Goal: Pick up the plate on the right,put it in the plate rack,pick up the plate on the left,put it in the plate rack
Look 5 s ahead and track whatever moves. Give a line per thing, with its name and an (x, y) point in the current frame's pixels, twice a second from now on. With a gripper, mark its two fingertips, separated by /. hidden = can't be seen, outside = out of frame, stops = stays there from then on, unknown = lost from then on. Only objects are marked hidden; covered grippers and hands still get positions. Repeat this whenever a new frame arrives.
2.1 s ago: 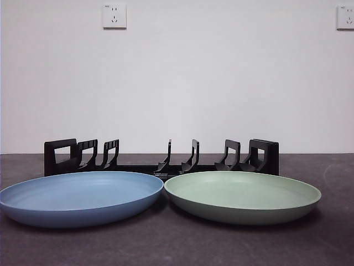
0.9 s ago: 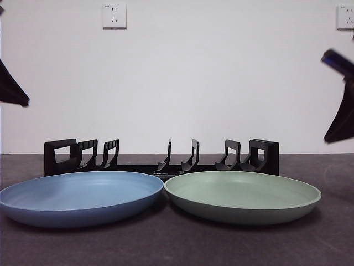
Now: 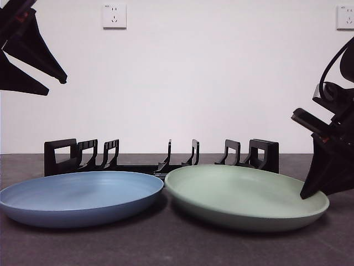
green plate: (247, 198) (249, 166) (242, 140) (238, 137) (239, 140) (225, 128) (186, 86) (106, 70) (99, 113) (102, 125) (102, 125)
left gripper: (65, 80)/(48, 93) (87, 74)/(73, 86) (148, 70)/(138, 77) (179, 111)/(176, 130) (186, 135)/(184, 157) (201, 127)/(199, 142) (204, 69)/(198, 77) (111, 37)/(110, 42) (104, 81)/(103, 86) (102, 99)/(90, 110) (88, 23)/(71, 29)
right gripper: (302, 197)/(310, 200) (304, 165)/(311, 168) (299, 136)/(305, 140) (293, 130)/(298, 134) (293, 129)/(300, 134) (288, 96)/(303, 109) (281, 36)/(299, 47) (288, 31)/(307, 42) (288, 32)/(307, 42) (268, 32)/(284, 47) (190, 112)/(207, 127)

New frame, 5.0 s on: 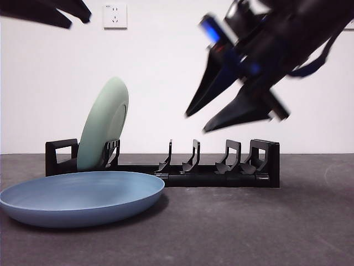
blue plate: (82, 199) (82, 199) (85, 173) (150, 112) (169, 106) (180, 101) (209, 78) (190, 48) (195, 74) (186, 105) (185, 118)
left gripper: (88, 20)/(70, 25) (78, 10)/(59, 9) (72, 15)/(54, 11) (111, 48)/(102, 55) (157, 115)/(154, 145) (177, 110)/(173, 126) (232, 84)/(225, 93) outside (206, 37)/(204, 41) (200, 72)/(198, 76) (199, 87)/(197, 92)
right gripper: (187, 115)/(204, 130) (147, 182)/(167, 193) (159, 176)/(166, 180) (216, 112)/(222, 114) (230, 104)/(236, 106) (245, 78)/(254, 83) (278, 24)/(298, 37) outside outside outside outside

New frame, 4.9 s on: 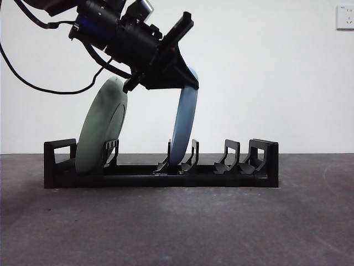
blue plate: (184, 116) (186, 126) (192, 128) stops
left gripper: (198, 84)/(196, 89) (202, 100)/(199, 105) (186, 72)/(167, 80) (150, 16)/(141, 21) outside outside outside outside outside outside outside

